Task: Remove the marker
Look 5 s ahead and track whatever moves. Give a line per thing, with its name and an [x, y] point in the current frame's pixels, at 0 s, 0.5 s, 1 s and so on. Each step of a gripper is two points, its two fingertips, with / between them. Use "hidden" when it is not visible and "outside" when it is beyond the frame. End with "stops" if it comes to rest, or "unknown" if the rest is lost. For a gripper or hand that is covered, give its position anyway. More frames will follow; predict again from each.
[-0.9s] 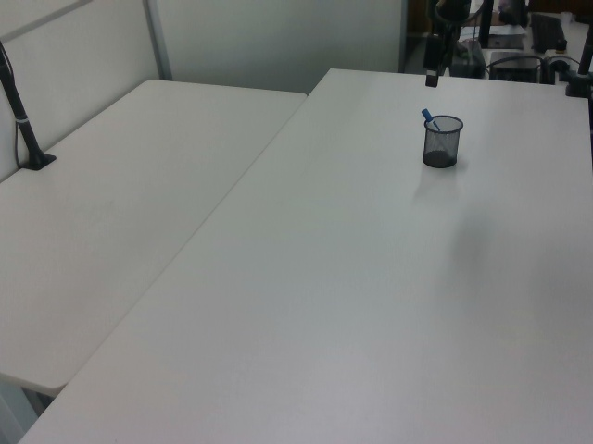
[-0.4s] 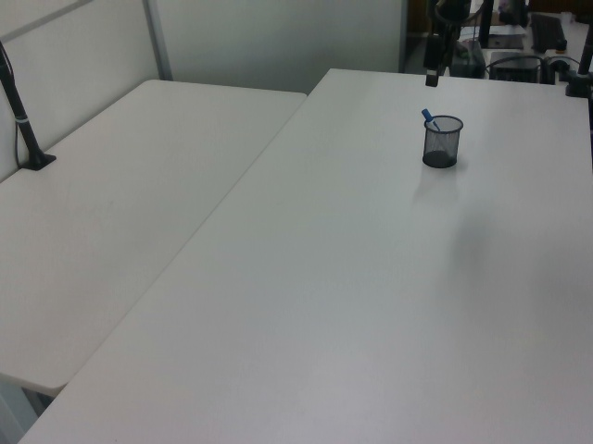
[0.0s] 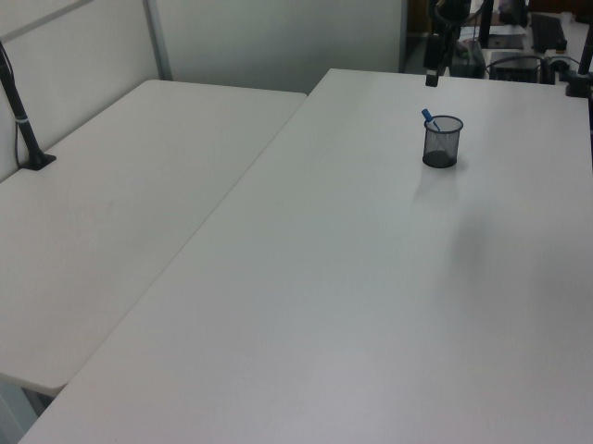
blue and white marker: [438, 133] [438, 133] [438, 133] [438, 133] [438, 133] [438, 134] [439, 129] [438, 101] [446, 87] [458, 128] [447, 183]
gripper: [444, 67]/[431, 86] [446, 65]/[433, 84] [458, 58]/[450, 79] [436, 74]/[426, 96] [431, 101]/[420, 122] [423, 114]/[414, 130] [420, 116]/[418, 120] [419, 86]/[417, 89] [423, 46]/[419, 49] [431, 118]/[428, 121] [418, 173]/[417, 176]

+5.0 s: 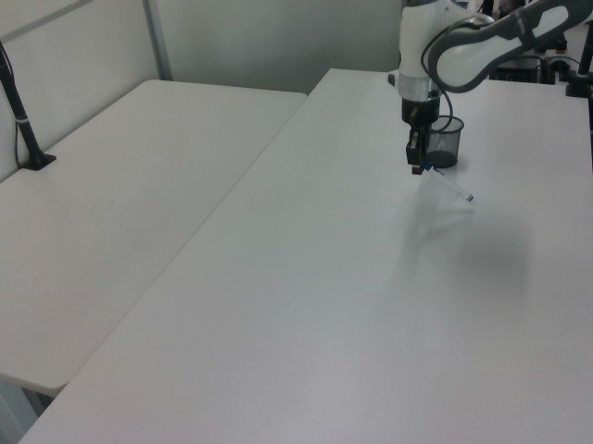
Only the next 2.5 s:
blue and white marker: [448, 182] [443, 192] [437, 203] stops
gripper: [419, 170]/[418, 174] [413, 184]/[412, 188] [413, 174]/[406, 190] [416, 119]/[404, 138] [449, 73]/[431, 91] [459, 66]/[444, 84]

